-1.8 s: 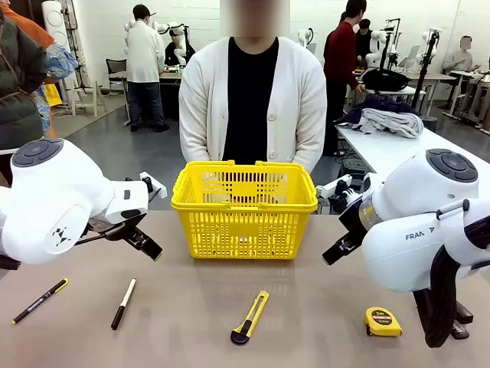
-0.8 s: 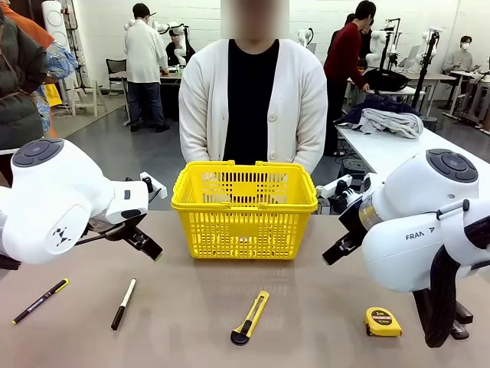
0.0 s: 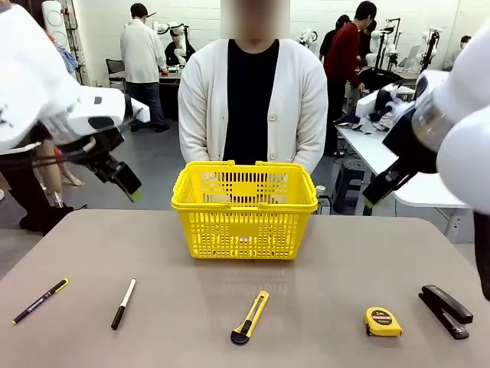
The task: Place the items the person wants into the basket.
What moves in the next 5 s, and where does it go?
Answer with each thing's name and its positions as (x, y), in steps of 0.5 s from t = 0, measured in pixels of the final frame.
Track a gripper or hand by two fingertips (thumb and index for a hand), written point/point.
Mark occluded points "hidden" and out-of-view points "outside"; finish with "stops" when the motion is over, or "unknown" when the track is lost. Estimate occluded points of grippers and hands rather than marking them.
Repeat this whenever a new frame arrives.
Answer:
hand on the left: outside outside outside outside outside outside outside outside (160, 189)/(146, 205) (96, 248)/(59, 271) (101, 247)/(64, 269)
robot's left gripper: (137, 199)/(110, 182) (135, 192)/(108, 175) (77, 162)/(80, 155) outside outside outside outside stops
robot's right gripper: (396, 179)/(364, 202) (400, 172)/(367, 196) (420, 156)/(404, 181) outside outside outside outside stops

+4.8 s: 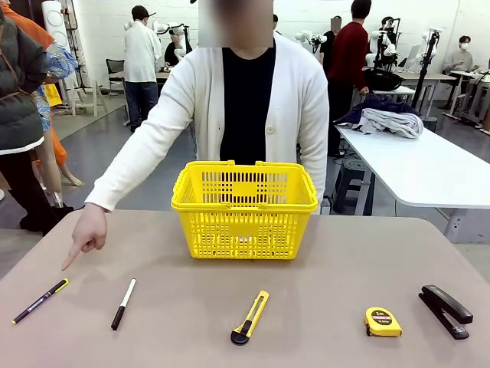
hand on the left: (99, 248)/(62, 270) (103, 247)/(67, 268) (103, 248)/(67, 268) (104, 249)/(69, 270) (116, 241)/(85, 260) (165, 202)/(156, 212) outside outside outside outside outside
robot's left gripper: outside outside outside (29, 257)/(11, 240) (48, 274)/(29, 258) (48, 275)/(30, 259) (50, 281)/(32, 265) (60, 290)/(41, 273) (60, 297)/(43, 285) (55, 296)/(44, 288) (53, 292)/(49, 289)

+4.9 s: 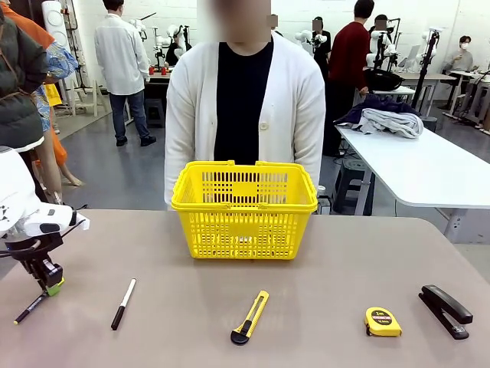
black and yellow highlighter pen: (40, 301) (32, 296) (18, 227) (11, 171) (13, 166) (48, 150) (114, 150) (199, 161) (217, 164) (218, 166) (221, 179)
robot's left gripper: (54, 293)/(48, 289) (51, 291)/(48, 288) (23, 227)/(20, 224) (32, 162)/(30, 160) (32, 164)/(30, 162) (44, 158)/(42, 156) (172, 131)/(172, 129) (224, 162)/(224, 160) (228, 169)/(228, 167) (227, 171)/(228, 168) (233, 180)/(233, 178)

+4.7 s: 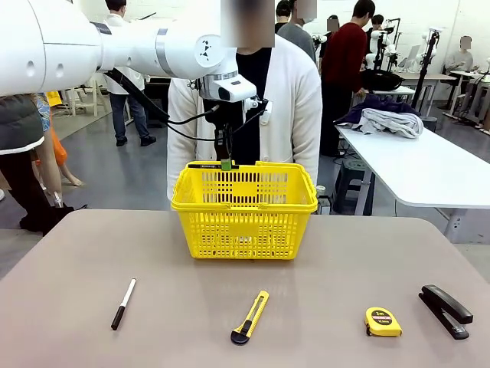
black and yellow highlighter pen: (218, 166) (222, 187) (226, 208) (229, 225) (229, 237) stops
robot's left gripper: (227, 171)/(228, 168) (238, 190)/(238, 188) (237, 210)/(238, 208) (238, 214)/(238, 212) (238, 217)/(238, 208) (238, 218)/(239, 206) (239, 205)/(241, 192) (206, 176)/(206, 158) (140, 212)/(137, 188) (131, 220)/(128, 198) (132, 219)/(129, 197)

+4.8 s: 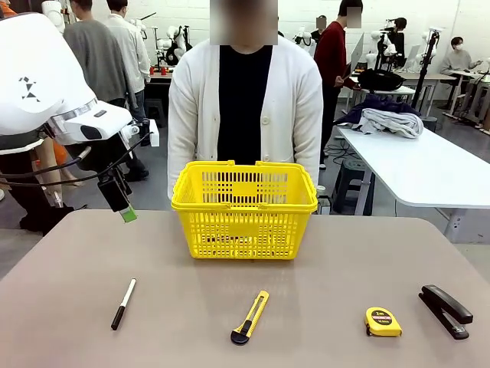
hand on the left: outside outside outside outside outside outside outside (160, 198)/(151, 214) (151, 249)/(130, 277) (153, 251)/(130, 279) (155, 251)/(132, 278)
robot's left gripper: (132, 219)/(128, 197) (126, 212)/(123, 190) (29, 156)/(41, 140) outside/(0, 149) outside outside outside outside outside outside outside

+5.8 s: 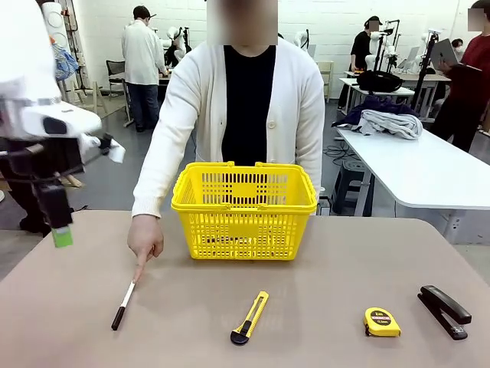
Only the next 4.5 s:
hand on the left: (156, 255)/(134, 282) (157, 254)/(135, 281) (165, 229)/(150, 248) (176, 191)/(171, 200) outside outside outside outside outside outside
robot's left gripper: (64, 245)/(55, 223) (90, 264)/(71, 241) (93, 264)/(74, 242) (97, 266)/(75, 245) (128, 292)/(94, 277) (142, 299)/(109, 287) (141, 302)/(108, 292) (135, 306)/(111, 300) (135, 309)/(115, 304) (131, 306)/(126, 305)

